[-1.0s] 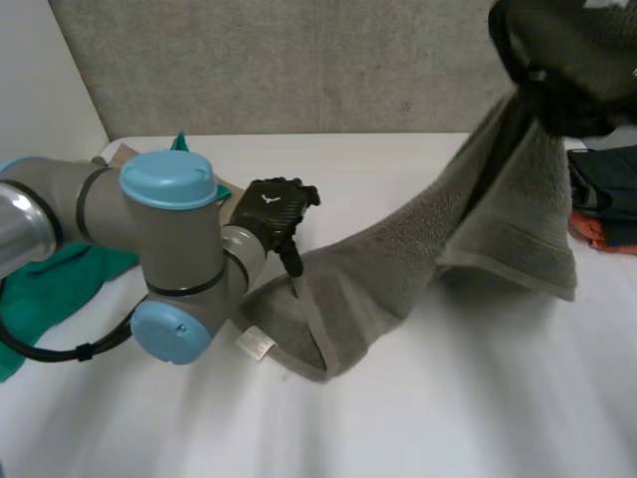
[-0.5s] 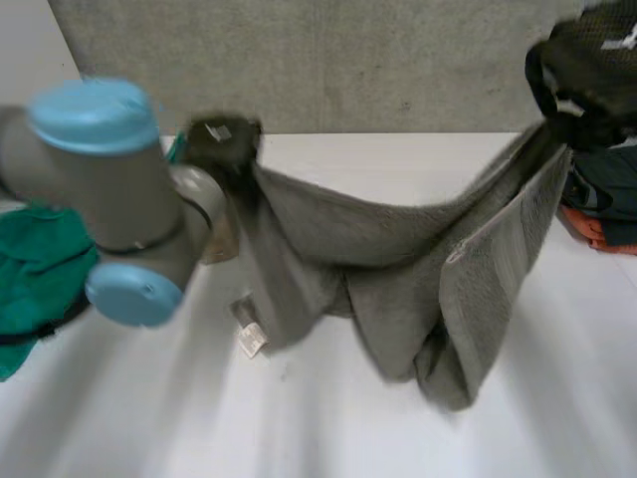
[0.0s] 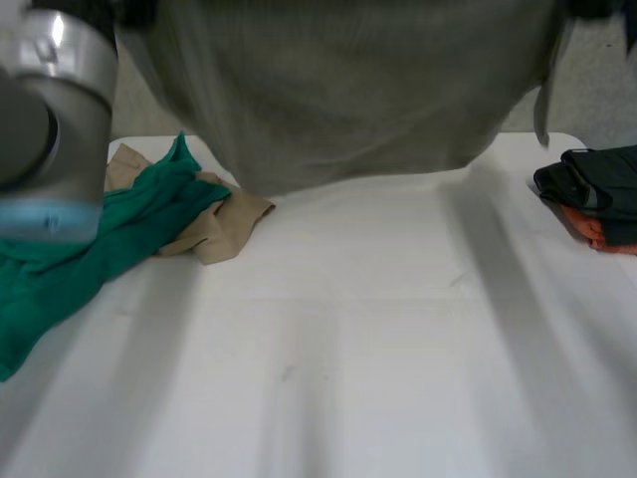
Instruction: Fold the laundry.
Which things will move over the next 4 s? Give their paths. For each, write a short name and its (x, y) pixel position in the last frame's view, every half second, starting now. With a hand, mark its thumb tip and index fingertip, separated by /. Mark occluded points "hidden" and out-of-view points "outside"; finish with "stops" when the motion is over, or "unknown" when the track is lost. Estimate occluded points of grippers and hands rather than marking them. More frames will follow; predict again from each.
gray towel: (340, 85) (380, 244) (372, 235) (368, 235) (361, 232) (350, 214) (360, 179) (360, 184) (355, 218)
left robot hand: (137, 20)/(145, 12) (215, 215)/(223, 198) (209, 174)/(215, 157) (200, 174)/(204, 157) (186, 181)/(191, 164) (156, 190)/(161, 173) (141, 110)/(150, 91) (144, 135)/(153, 115) (158, 231)/(167, 211)
right robot hand: (577, 12)/(567, 2) (493, 298)/(474, 255) (520, 318)/(501, 256) (495, 301)/(485, 248) (483, 288)/(476, 238) (542, 227)/(533, 208) (593, 116)/(581, 94) (595, 127)/(583, 105) (562, 219)/(553, 202)

